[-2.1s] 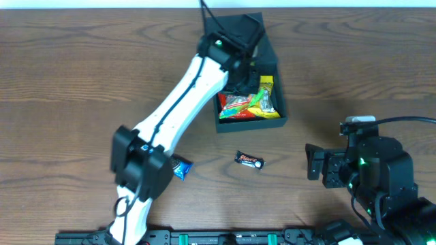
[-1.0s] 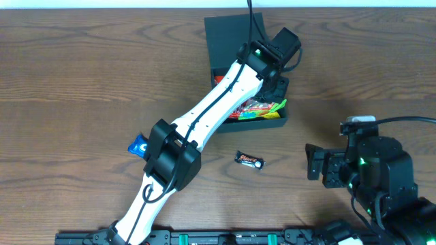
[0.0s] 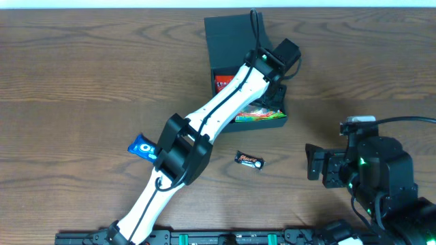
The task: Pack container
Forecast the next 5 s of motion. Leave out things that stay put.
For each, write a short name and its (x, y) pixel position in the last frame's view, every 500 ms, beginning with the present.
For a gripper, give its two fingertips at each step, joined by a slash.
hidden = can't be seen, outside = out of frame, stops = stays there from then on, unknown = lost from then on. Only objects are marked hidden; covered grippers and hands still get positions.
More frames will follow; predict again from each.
robot's left gripper: (259, 102)/(272, 106) (259, 76)/(290, 84) (252, 73)/(284, 78) (245, 82)/(275, 87) (244, 82)/(273, 86) (236, 71)/(270, 74) (189, 92)/(229, 86) (158, 79)/(203, 77) (121, 113)/(163, 106) (140, 179)/(167, 156) (151, 173)/(169, 146)

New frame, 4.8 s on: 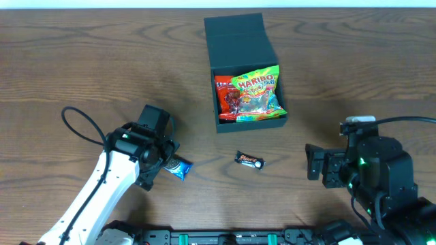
blue Oreo pack: (161, 157) (161, 157) (161, 157) (161, 157) (161, 157) (161, 157) (161, 156) (156, 155) (180, 135) (204, 115) (228, 95)
robot's left gripper: (150, 177)/(169, 150) (153, 170)/(171, 144) (155, 169)/(173, 144) (151, 168)/(170, 143) (153, 165)/(166, 148) (155, 163)/(164, 152) (158, 160)/(162, 155) (155, 159)/(157, 156) (167, 102)/(171, 101) (215, 90)/(220, 91) (229, 91)/(232, 91)

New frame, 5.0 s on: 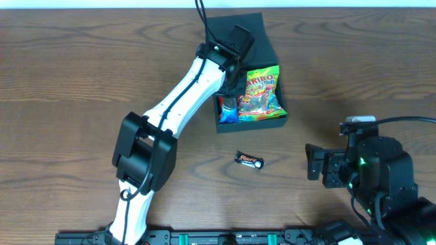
Haribo candy bag: (258, 94) (258, 94) (258, 94) (250, 99) (248, 99) stops
blue Oreo pack: (228, 95) (225, 95) (225, 95) (216, 97) stops
black box with hinged lid: (245, 74) (245, 74) (245, 74) (237, 76) stops
robot's left gripper: (229, 91)/(232, 91) (223, 90)/(227, 90) (223, 94)/(227, 93) (208, 97)/(235, 95) (199, 81)/(234, 77) (253, 90)/(285, 92) (269, 96)/(299, 99) (258, 99)/(288, 101) (259, 89)/(290, 91) (215, 117)/(255, 117) (210, 159)/(245, 154)

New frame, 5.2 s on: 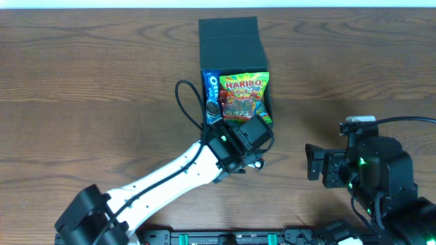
small Mars bar: (249, 161) (249, 161) (249, 161) (249, 161) (249, 161) (249, 161) (249, 161) (250, 160) (252, 160) (253, 161) (253, 149)
robot's left gripper: (219, 168)/(249, 152) (241, 173)/(260, 149) (246, 174)/(262, 148) (245, 173)/(258, 145) (245, 171)/(257, 144) (243, 172)/(255, 145) (247, 167)/(253, 152) (250, 163)/(253, 156) (253, 160)/(254, 159) (253, 164)/(253, 163) (250, 151)/(251, 150)

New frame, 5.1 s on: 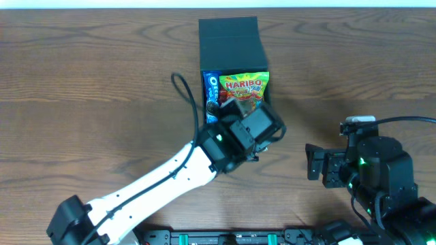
small Mars bar: (253, 146) (226, 118) (224, 104) (221, 98) (220, 98) (222, 99) (223, 100) (223, 101) (223, 101) (224, 100) (227, 97)
black box with hinged lid: (235, 77) (235, 77) (235, 77) (235, 77) (235, 77) (235, 77) (235, 77) (235, 77) (235, 77) (236, 76) (244, 71)
robot's left gripper: (254, 138)/(255, 138) (211, 107)/(212, 107) (230, 106)/(231, 106) (219, 92)/(220, 92) (218, 94)/(225, 93) (216, 97)/(233, 96) (180, 64)/(218, 71) (172, 45)/(196, 35) (190, 61)/(208, 48) (203, 61)/(221, 49) (219, 46)/(234, 38)
robot's right gripper: (307, 146)/(349, 144) (307, 146)/(349, 144) (307, 146)/(349, 144) (307, 146)/(349, 144) (307, 146)/(349, 144) (308, 147)/(350, 144) (306, 147)/(348, 145) (270, 106)/(306, 104) (252, 108)/(283, 108) stops

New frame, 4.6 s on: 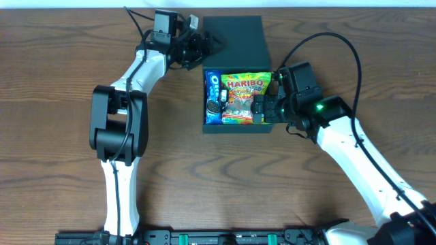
Haribo candy bag: (246, 99) (250, 99) (251, 99) (253, 100) (254, 104) hidden hidden hidden hidden hidden hidden
blue Oreo pack: (213, 97) (218, 93) (219, 91) (221, 94) (221, 103) hidden hidden hidden hidden hidden hidden
small Mars bar: (224, 99) (228, 97) (229, 95) (231, 97) (232, 105) hidden hidden hidden hidden hidden hidden
black box with hinged lid: (236, 76) (246, 70) (248, 71) (250, 74) (248, 91) (245, 107) stops
robot's left gripper: (207, 57)/(225, 46) (221, 43)/(236, 37) (228, 38)/(239, 36) (220, 46)/(236, 46) (207, 64)/(228, 68) (207, 79)/(230, 86) (169, 95)/(201, 109) (161, 139)/(193, 147) (189, 165)/(221, 178) (200, 160)/(231, 171) (198, 148)/(227, 163)
robot's right gripper: (252, 108)/(284, 108) (253, 108)/(284, 108) (253, 109)/(285, 109) (253, 109)/(285, 110) (245, 109)/(277, 108) (244, 119)/(278, 113) (243, 115)/(277, 110) (235, 111)/(267, 108) (238, 115)/(270, 113) stops

